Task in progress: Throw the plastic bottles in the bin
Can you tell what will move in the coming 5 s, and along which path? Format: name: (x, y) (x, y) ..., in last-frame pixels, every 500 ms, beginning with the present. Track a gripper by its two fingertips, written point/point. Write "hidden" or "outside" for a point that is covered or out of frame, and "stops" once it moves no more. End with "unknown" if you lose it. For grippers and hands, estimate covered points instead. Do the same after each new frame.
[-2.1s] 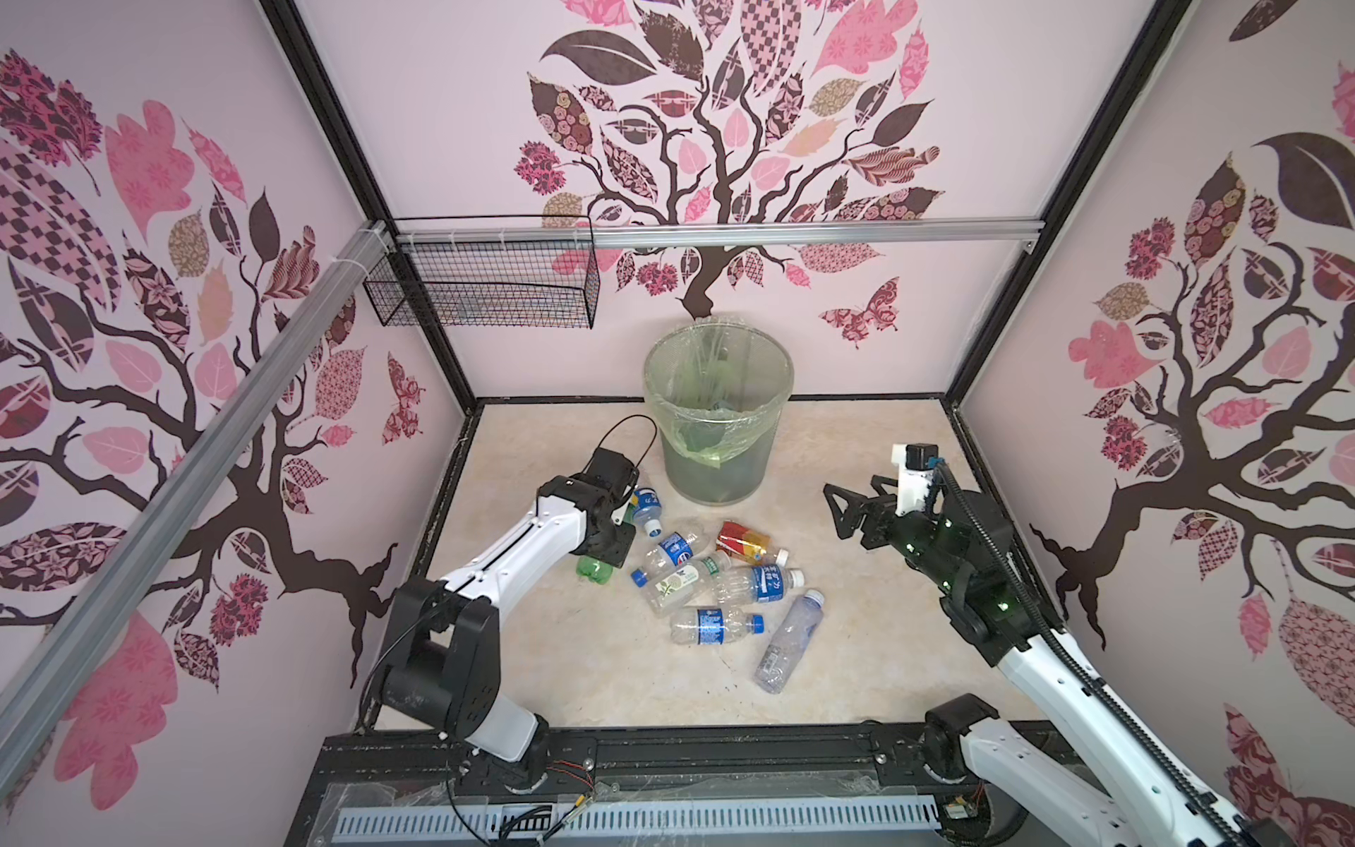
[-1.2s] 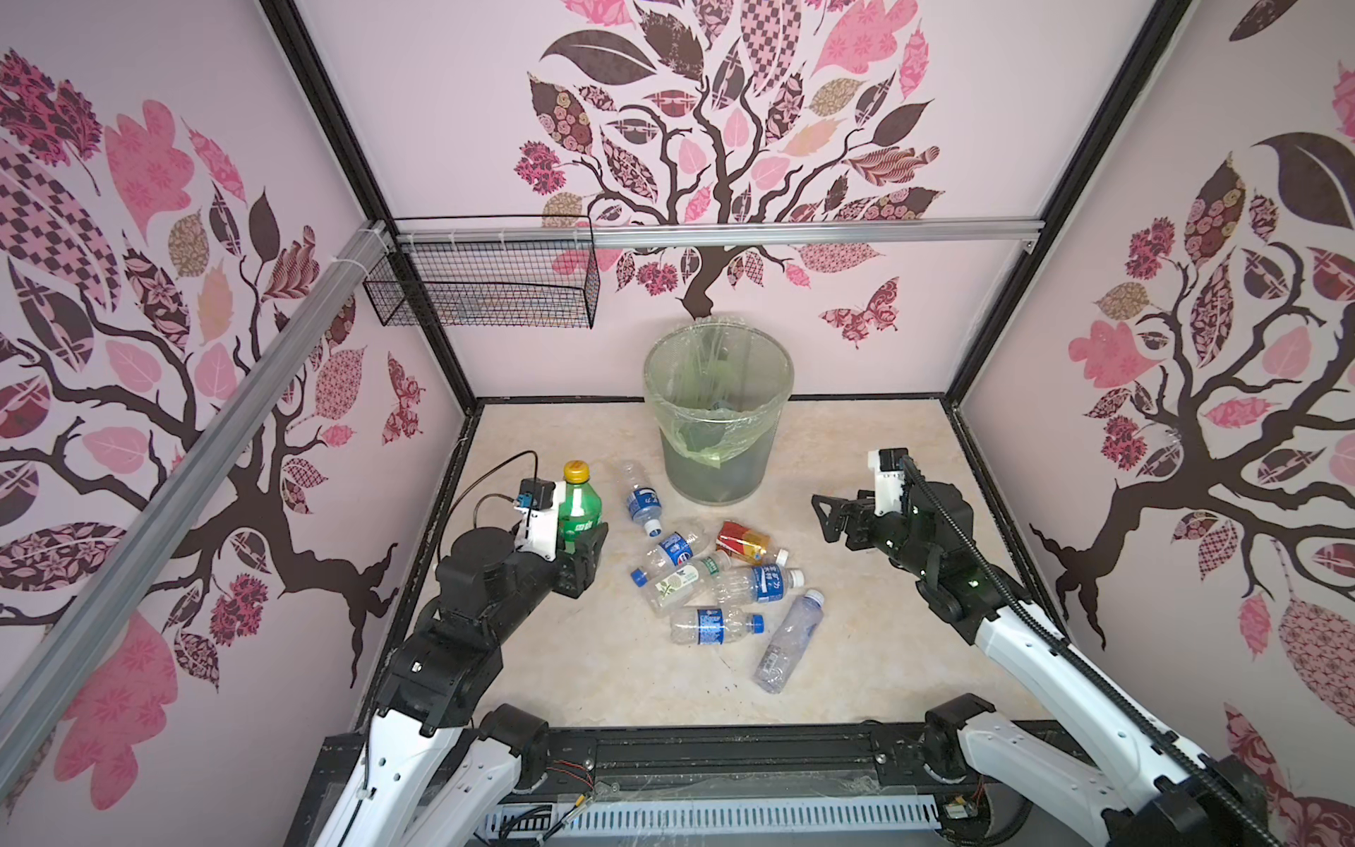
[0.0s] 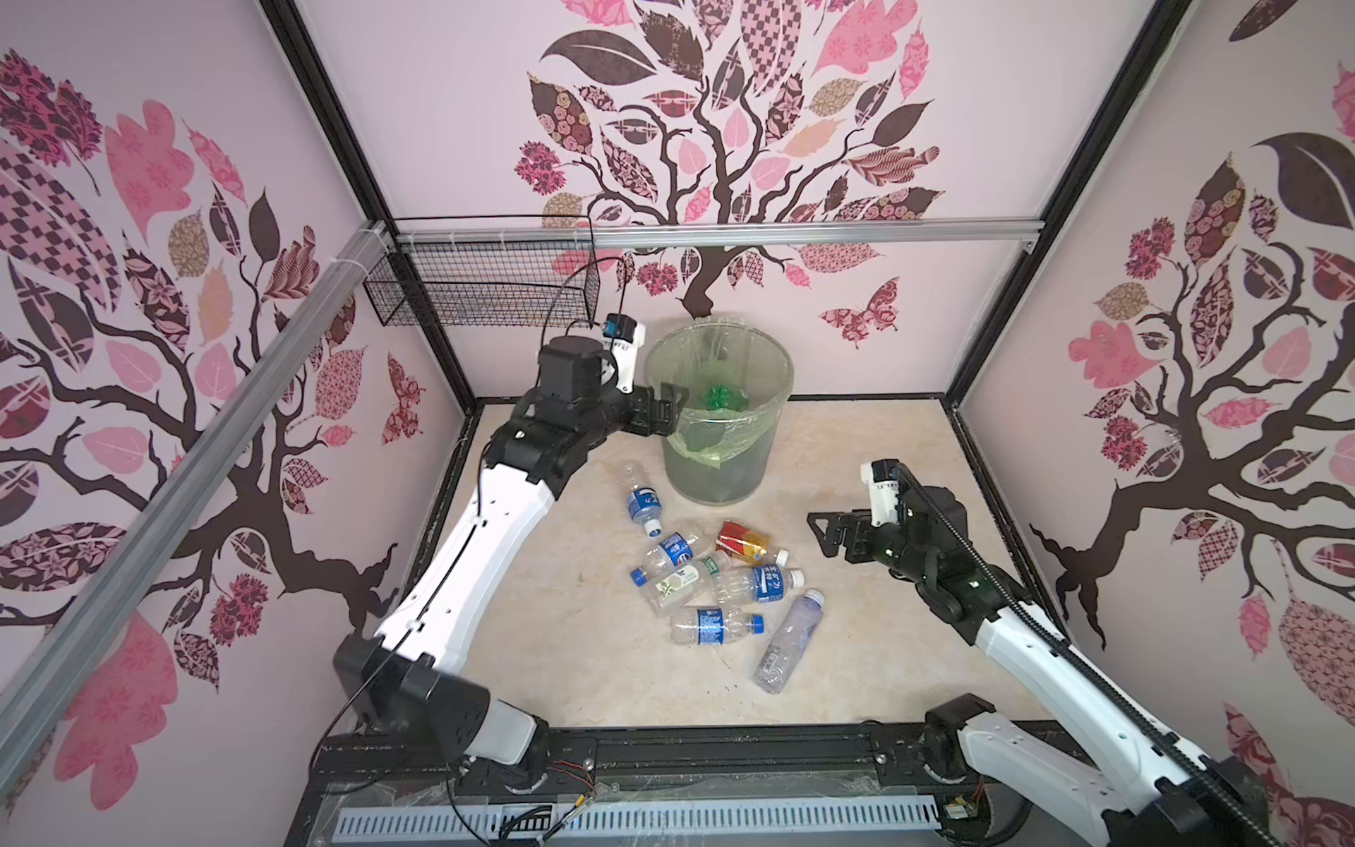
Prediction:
tall clear bottle: (790, 639) (790, 639) (790, 639) (791, 641) (803, 654) (809, 649) (825, 583) (842, 538) (849, 518) (820, 420) (758, 389)
robot's left gripper: (630, 381)/(683, 391) (565, 475)/(624, 486) (547, 505)/(607, 511) (544, 511)/(605, 517) (545, 511)/(605, 517) (545, 512)/(606, 519) (550, 518)/(610, 527) (551, 520)/(610, 529) (552, 521)/(611, 529) (554, 522)/(613, 529) (576, 519)/(631, 525)
robot's right gripper: (808, 518)/(850, 515) (798, 541)/(838, 543) (771, 599)/(818, 596) (779, 612)/(827, 614) (779, 633)/(816, 636) (790, 630)/(815, 632) (804, 562)/(826, 562) (821, 515)/(843, 514) (834, 491)/(853, 491) (819, 433)/(837, 431) (745, 342)/(781, 339)

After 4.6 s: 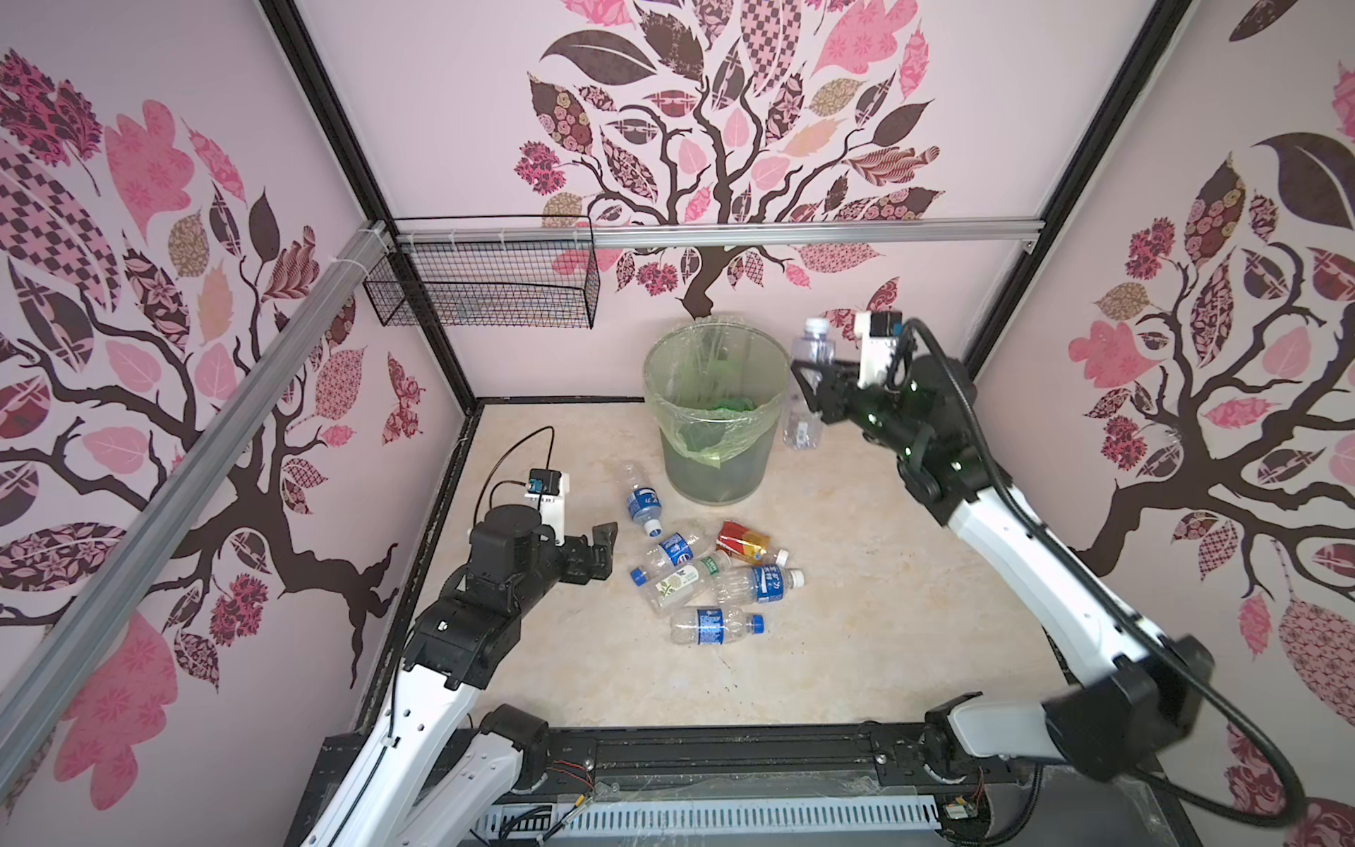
tall clear bottle: (809, 385) (739, 390) (714, 389) stops
blue-label bottle with blue cap: (669, 553) (669, 553) (669, 553) (669, 553) (670, 554) (671, 555) (672, 555) (673, 553) (667, 534) (621, 515) (589, 495)
robot's left gripper: (558, 520)/(616, 527) (580, 520)/(634, 526) (623, 543)/(671, 552) (647, 536)/(689, 548) (660, 541)/(695, 553) (661, 546)/(695, 557) (663, 547)/(695, 557) (661, 555)/(688, 564) (656, 532)/(681, 540) (615, 497)/(646, 504) (568, 513)/(601, 515)
robot's right gripper: (794, 363)/(813, 360) (753, 370)/(791, 366) (828, 442)/(878, 433) (828, 493)/(877, 494) (827, 495)/(875, 497) (826, 495)/(873, 497) (826, 501)/(873, 503) (829, 499)/(876, 501) (830, 498)/(877, 501) (830, 507)/(877, 510) (826, 511)/(872, 513)

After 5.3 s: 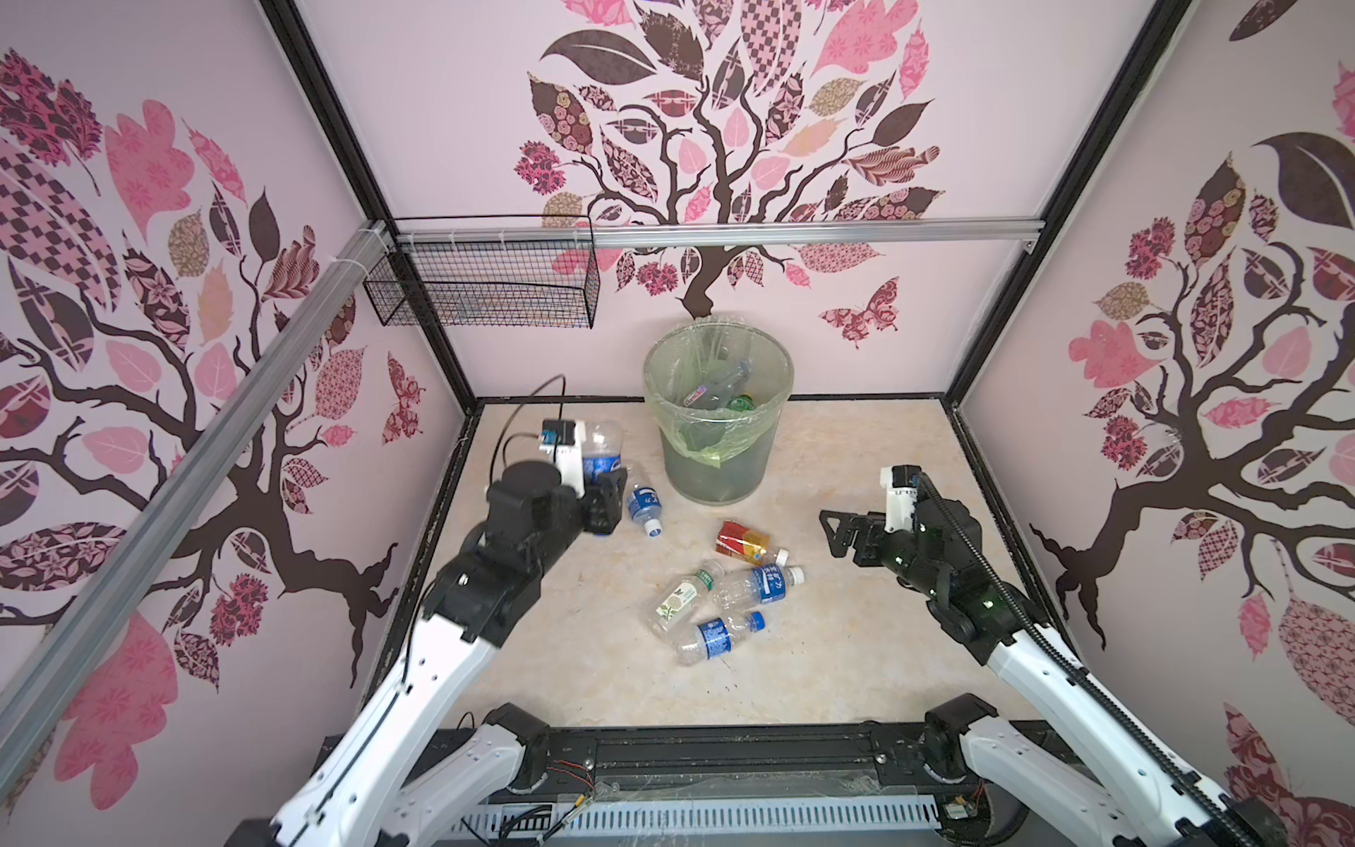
blue-label bottle with blue cap: (601, 470) (728, 398) (709, 398) stops
red and yellow bottle: (749, 544) (749, 544) (749, 544) (749, 544) (749, 542) (759, 532) (790, 521) (825, 497) (852, 498) (809, 451) (743, 383)
robot's left gripper: (592, 470)/(625, 473) (659, 352)/(712, 355) (560, 464)/(621, 467) (550, 524)/(609, 527) (554, 525)/(611, 528) (555, 525)/(612, 528) (556, 527)/(613, 530) (560, 528)/(617, 531) (562, 529)/(618, 532) (564, 528)/(620, 531) (579, 530)/(633, 536)
robot's right gripper: (822, 514)/(867, 516) (816, 520)/(860, 522) (780, 526)/(820, 520) (745, 541)/(782, 528) (735, 543)/(770, 531) (738, 538)/(770, 530) (778, 527)/(805, 527) (805, 491)/(833, 493) (832, 498)/(858, 493) (813, 458)/(838, 453) (735, 332)/(773, 329)

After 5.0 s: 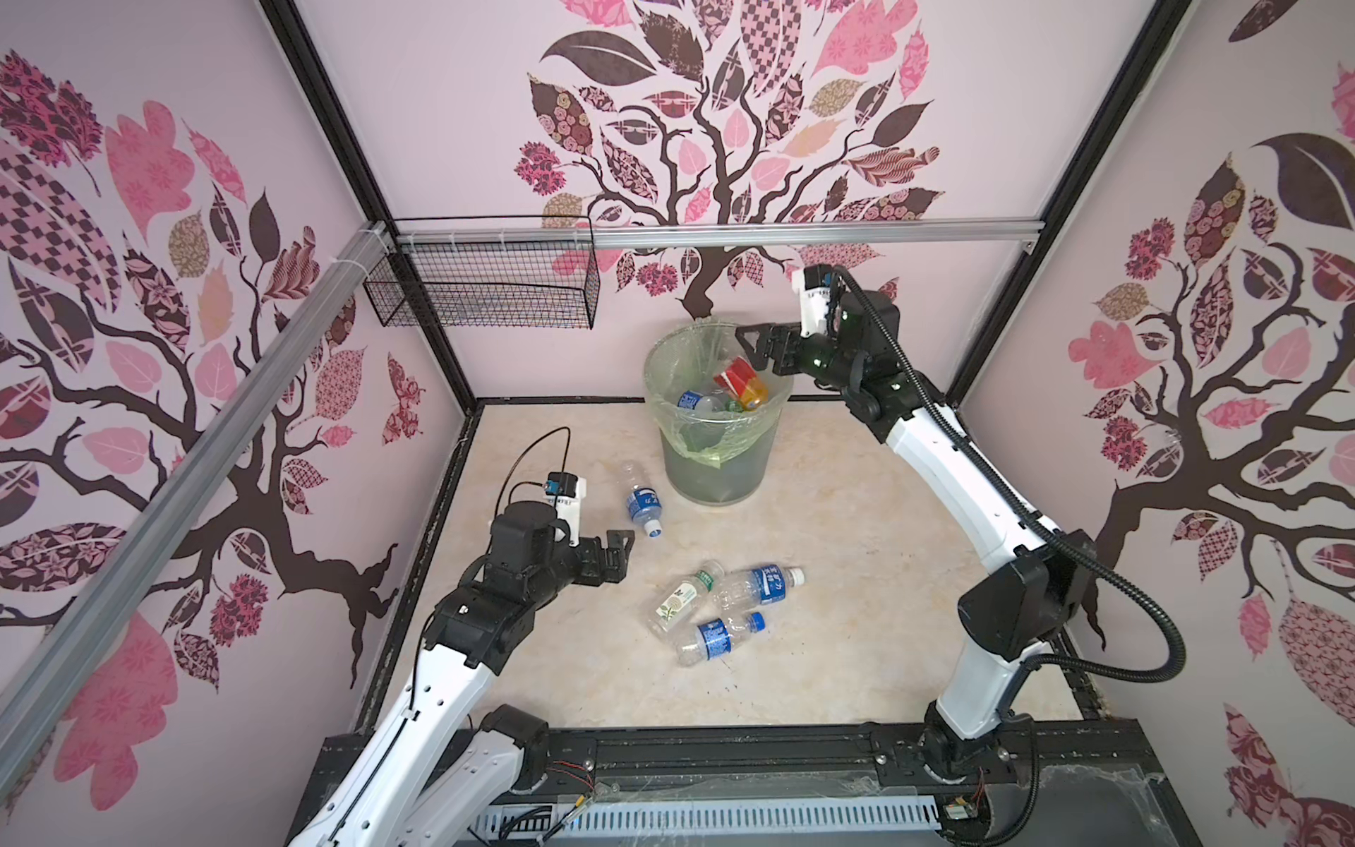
white-label bottle with green cap: (680, 601) (680, 601) (680, 601) (680, 601) (679, 601) (673, 589) (651, 551) (641, 509) (685, 430) (710, 385) (708, 391)
robot's left gripper: (579, 530)/(633, 536) (619, 547)/(665, 560) (647, 569)/(690, 582) (657, 596)/(699, 616) (666, 598)/(695, 613) (662, 585)/(687, 598) (638, 544)/(667, 555) (610, 542)/(640, 551) (647, 417)/(680, 423) (646, 378)/(705, 392) (559, 482)/(624, 494)
robot's right gripper: (735, 332)/(773, 328) (808, 412)/(854, 402) (814, 510)/(859, 506) (814, 527)/(857, 523) (812, 532)/(853, 529) (810, 533)/(850, 530) (807, 538)/(846, 535) (805, 539)/(843, 537) (805, 546)/(843, 543) (808, 548)/(846, 545) (786, 527)/(823, 519)

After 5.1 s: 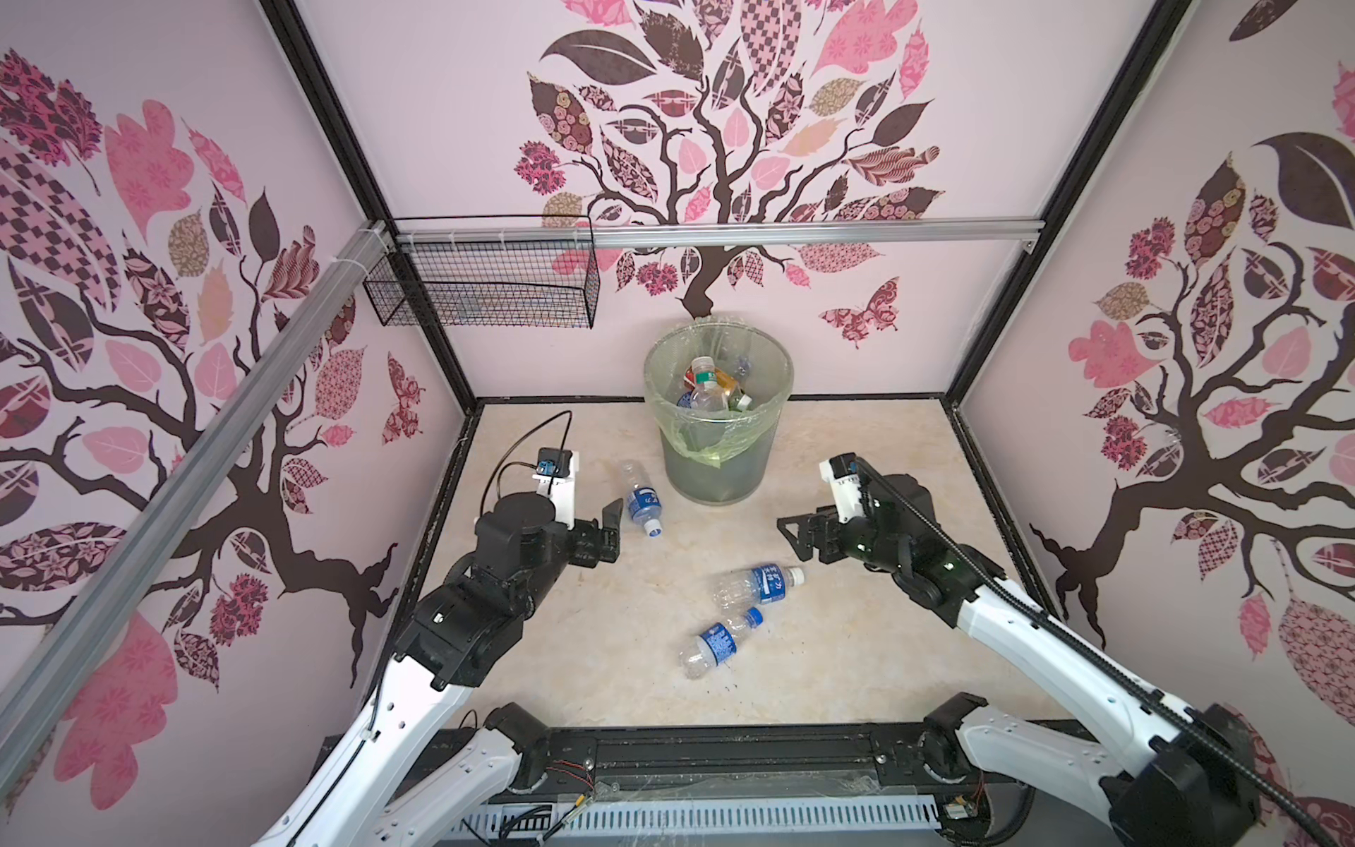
blue-label bottle with white cap: (758, 584) (758, 584) (757, 584) (752, 584) (753, 576) (754, 568) (763, 554) (802, 532) (827, 520) (803, 421) (758, 376)
robot's left gripper: (557, 492)/(621, 503) (551, 515)/(613, 522) (556, 513)/(617, 521) (559, 513)/(620, 522) (563, 513)/(623, 523) stops
robot's right gripper: (777, 524)/(815, 513) (757, 567)/(787, 533) (754, 601)/(774, 564) (739, 599)/(758, 563) (736, 589)/(758, 554) (742, 587)/(766, 556) (745, 571)/(765, 551) (782, 537)/(808, 525) (819, 517)/(846, 506) (797, 452)/(826, 443) (733, 353)/(780, 345)

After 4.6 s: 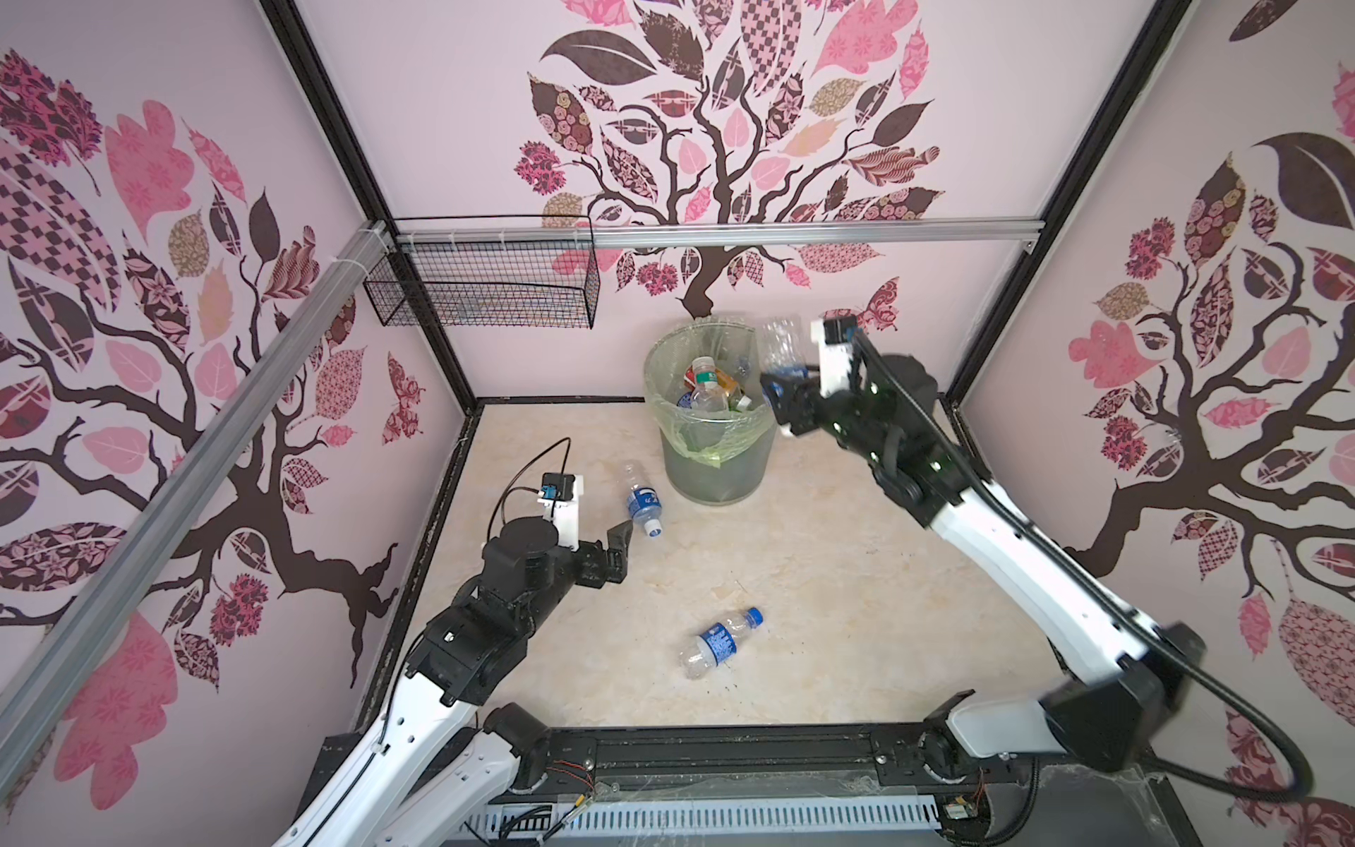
blue-label bottle with white cap: (785, 375) (747, 377) (756, 383) stops
Pepsi bottle with blue cap: (720, 642) (720, 642) (720, 642) (720, 642) (720, 642) (720, 642) (716, 631) (682, 582) (624, 506) (684, 409) (709, 376)
robot's left gripper: (572, 515)/(631, 525) (568, 523)/(627, 536) (625, 550)/(675, 576) (657, 576)/(704, 607) (684, 608)/(728, 639) (696, 634)/(733, 661) (703, 631)/(731, 651) (668, 578)/(700, 596) (605, 510)/(644, 521) (664, 322)/(715, 330) (625, 406)/(681, 416)
robot's right gripper: (764, 376)/(795, 368) (746, 387)/(794, 378) (824, 453)/(877, 444) (823, 511)/(873, 508) (828, 515)/(878, 511) (831, 515)/(881, 512) (831, 519)/(881, 515) (831, 520)/(880, 516) (822, 525)/(871, 522) (817, 527)/(862, 525) (808, 530)/(853, 527)

